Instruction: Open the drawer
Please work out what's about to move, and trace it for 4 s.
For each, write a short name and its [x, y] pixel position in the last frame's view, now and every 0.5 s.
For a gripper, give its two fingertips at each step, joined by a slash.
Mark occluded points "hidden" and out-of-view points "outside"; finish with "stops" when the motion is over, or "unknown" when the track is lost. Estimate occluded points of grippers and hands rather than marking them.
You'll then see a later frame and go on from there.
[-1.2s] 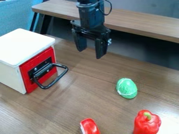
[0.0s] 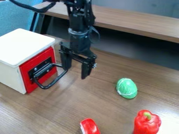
red-fronted wooden drawer with black handle: [26, 64] [26, 64] [26, 64] [26, 64] [36, 68] [44, 71] [50, 74] [53, 75] [53, 75]
black robot gripper: [67, 69]/[84, 78] [61, 72]/[77, 80] [57, 77]/[73, 86] [58, 82]/[73, 90] [70, 87]/[84, 96] [79, 91]/[94, 101] [86, 94]/[101, 105] [89, 92]/[104, 104] [83, 74]/[100, 85]

